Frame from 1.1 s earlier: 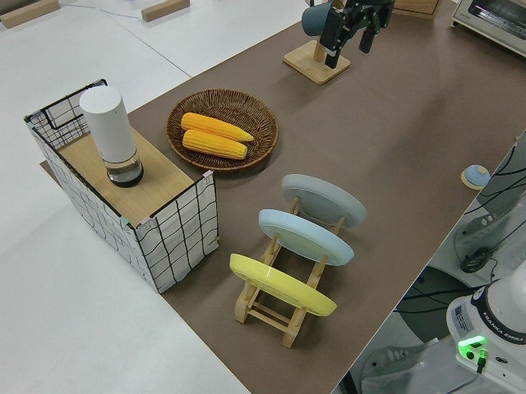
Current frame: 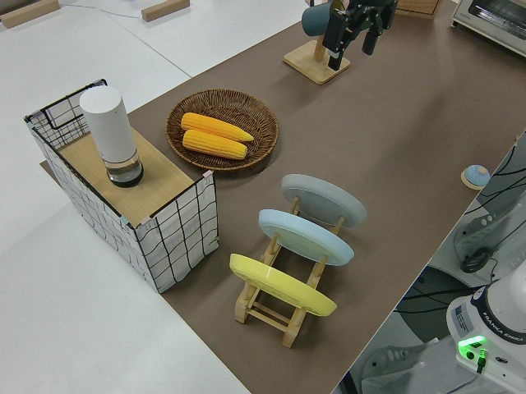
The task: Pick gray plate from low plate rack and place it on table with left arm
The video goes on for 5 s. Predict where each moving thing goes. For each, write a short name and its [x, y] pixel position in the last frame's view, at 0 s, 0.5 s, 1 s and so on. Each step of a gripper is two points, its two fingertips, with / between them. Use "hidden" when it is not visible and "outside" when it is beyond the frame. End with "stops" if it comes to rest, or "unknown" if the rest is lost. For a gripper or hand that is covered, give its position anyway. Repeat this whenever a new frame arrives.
gray plate: [324, 201] [324, 201] [324, 201] [324, 201] [324, 201] [324, 201] [324, 200] [326, 199] [327, 197] [344, 170] [370, 133]
black robot gripper: [333, 69]/[367, 54] [327, 76]/[360, 61] [316, 101]/[352, 84] [305, 129]/[342, 110] [301, 164]/[336, 143] [300, 187]/[332, 166] [302, 194]/[330, 176] [308, 193]/[326, 180] [314, 191]/[323, 183] [333, 162]/[338, 156] [360, 122]/[364, 116]

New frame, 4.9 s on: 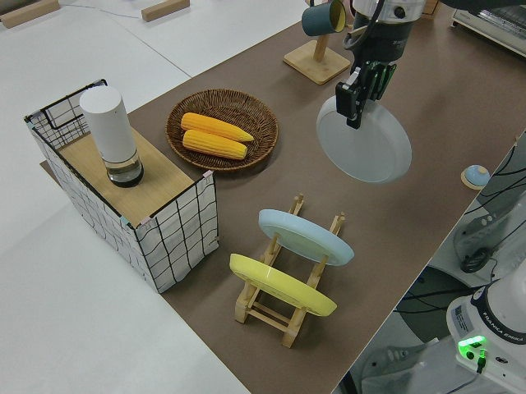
gray plate: [364, 139] [387, 116] [406, 101] [397, 129] [391, 143] [385, 155] [381, 164] stops
black robot gripper: [353, 127]/[358, 121] [376, 108]/[381, 103] [394, 96]/[398, 91] [379, 132]/[382, 126] [369, 145]/[373, 138] [360, 155]/[363, 149] [352, 163]/[359, 154] [348, 160]/[367, 143] [346, 147]/[373, 124] [348, 102]/[377, 79] [347, 80]/[377, 59]

